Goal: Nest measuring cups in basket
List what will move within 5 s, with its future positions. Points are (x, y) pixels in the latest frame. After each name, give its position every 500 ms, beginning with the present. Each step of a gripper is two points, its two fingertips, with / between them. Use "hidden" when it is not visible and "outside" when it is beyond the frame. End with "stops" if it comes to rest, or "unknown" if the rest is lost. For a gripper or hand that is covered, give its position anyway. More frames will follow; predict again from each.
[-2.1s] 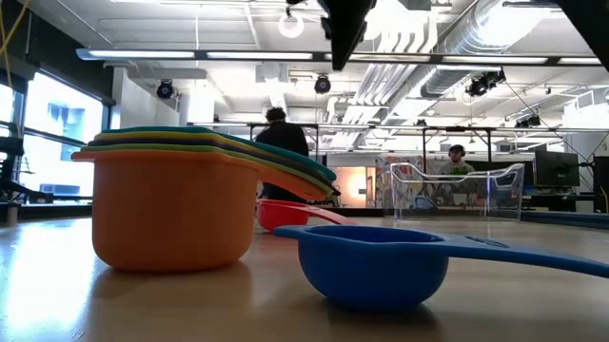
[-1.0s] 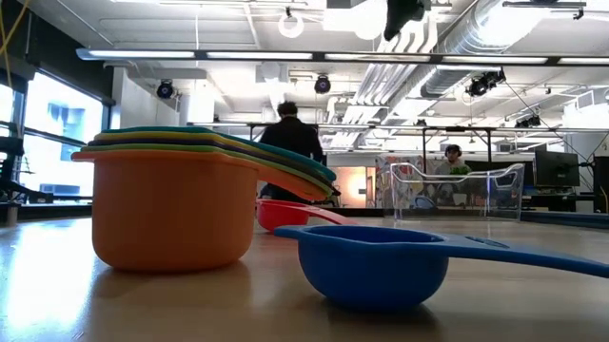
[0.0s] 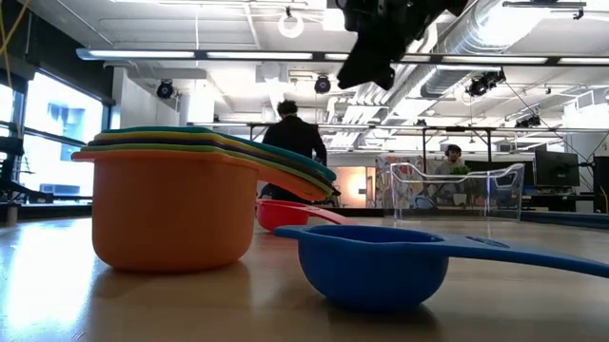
red measuring cup: (295, 216) (295, 216) (295, 216) (295, 216) (305, 213) (319, 207) (271, 85) (259, 3) hidden (217, 15) (207, 65)
robot's right gripper: (338, 81)/(339, 88) (306, 112)/(309, 120) (300, 177)/(304, 182) (291, 198)/(296, 203) (293, 219)/(297, 222) (299, 216)/(300, 216) (250, 98)/(250, 98) outside outside (171, 12)/(171, 12) (147, 83)/(147, 83)

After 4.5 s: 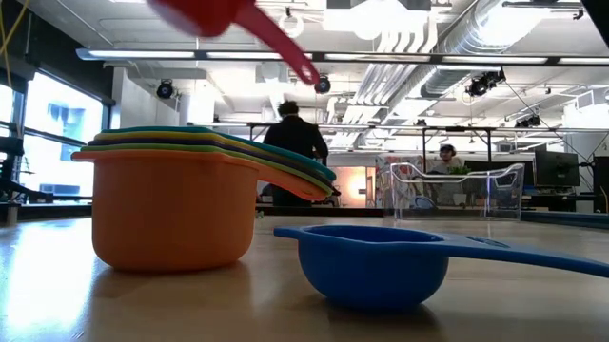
red measuring cup: (217, 15) (207, 65) (197, 114) (179, 152) (179, 152) (177, 152) stops
stack of nested measuring cups with orange outer cup: (186, 198) (179, 198) (173, 198) stops
robot's right gripper: (171, 12)/(171, 12) (147, 83)/(147, 83) (160, 129)/(159, 129) (160, 125)/(156, 127) (195, 41)/(193, 51) (359, 150)/(345, 157) (326, 217)/(320, 218) (347, 176)/(341, 179) (355, 50)/(353, 55) (377, 5)/(378, 8) (393, 1)/(394, 4)

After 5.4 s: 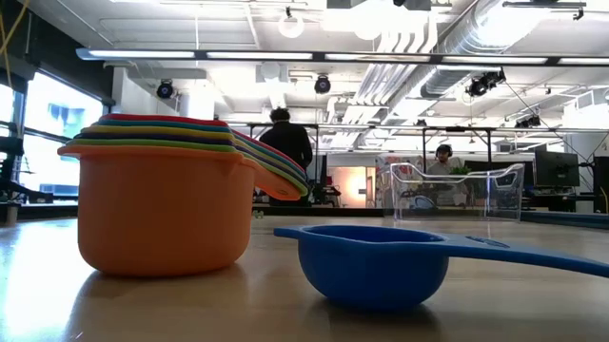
blue measuring cup: (400, 264) (400, 264) (400, 264) (400, 264) (400, 264) (400, 264) (400, 264) (399, 264) (406, 235) (440, 141) (383, 17)
robot's left gripper: outside (405, 45)/(417, 16) (416, 105)/(429, 81) (411, 176)/(422, 165) (411, 200)/(421, 191) (404, 215)/(413, 210) (392, 260)/(399, 262) (389, 273)/(393, 275) (387, 265)/(387, 265) (411, 193)/(411, 193) (347, 52)/(347, 51)
robot's right gripper: (395, 4)/(396, 6) (395, 22)/(396, 24) (393, 26)/(395, 27) (393, 25)/(395, 27) (393, 25)/(395, 27) (393, 25)/(395, 27) (393, 25)/(395, 27) (393, 25)/(395, 27) (393, 25)/(395, 27) (398, 18)/(400, 20) (415, 1)/(417, 4)

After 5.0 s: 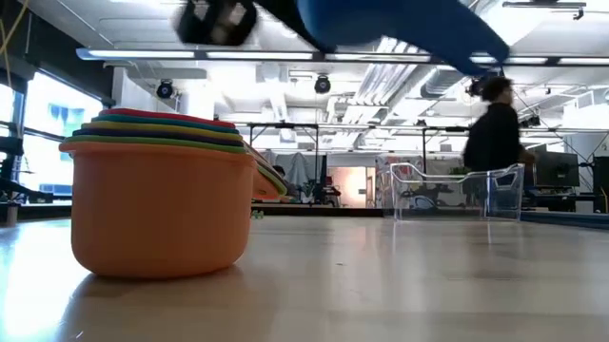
red measuring cup: (170, 149) (170, 149) (170, 149) (170, 149) (169, 148) (159, 145) (151, 141) (154, 139) (158, 139) stops
blue measuring cup: (383, 17) (259, 6) (206, 34) (185, 75) (182, 108) (170, 115) (164, 108) (176, 98) (171, 114) (168, 123) (168, 123)
stack of nested measuring cups with orange outer cup: (166, 197) (166, 197) (166, 197) (166, 197) (163, 196) (152, 195) (144, 194) (146, 195) (149, 195) stops
robot's left gripper: (347, 52)/(347, 51) (228, 22)/(229, 21) (162, 51)/(163, 51) (136, 101)/(137, 101) (152, 144)/(153, 144) (146, 148)/(159, 145) (113, 150)/(150, 145) (144, 145)/(183, 134) (140, 109)/(193, 88) (128, 72)/(181, 40) (251, 59)/(302, 17)

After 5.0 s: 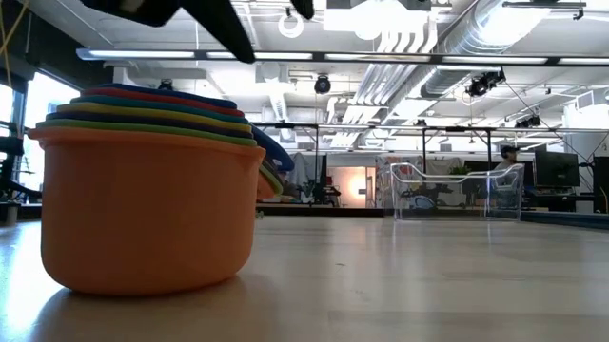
robot's left gripper: (251, 59)/(302, 17) outside outside outside outside outside stops
robot's right gripper: outside/(418, 1) outside outside (379, 1)/(384, 11) (320, 37)/(327, 51) outside outside (277, 50)/(286, 65) (301, 149)/(308, 156) (298, 173)/(306, 178) (276, 165)/(285, 172)

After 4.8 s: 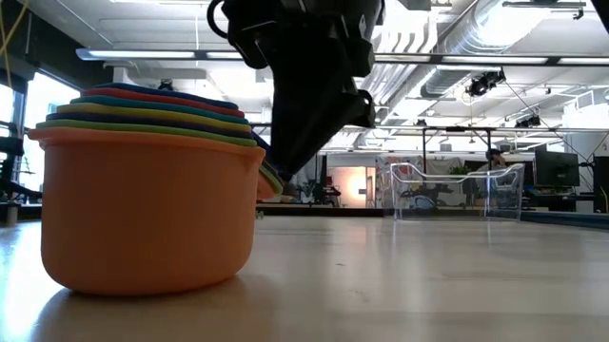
red measuring cup: (160, 139) (160, 139) (160, 139) (160, 139) (160, 139) (160, 139) (160, 139) (177, 138) (205, 137) (241, 132) (258, 129)
blue measuring cup: (166, 123) (164, 123) (164, 123) (164, 123) (164, 123) (164, 123) (164, 123) (180, 123) (207, 121) (242, 116) (259, 112)
stack of nested measuring cups with orange outer cup: (151, 195) (151, 195) (151, 195) (151, 195) (151, 195) (151, 195) (151, 195) (168, 195) (197, 196) (234, 198) (251, 199)
robot's right gripper: (281, 167)/(290, 174) (292, 145)/(301, 153) outside outside outside outside (27, 12)/(55, 39) (79, 132)/(104, 147) (145, 172)/(165, 181) (219, 192)/(236, 198) (215, 152)/(233, 161)

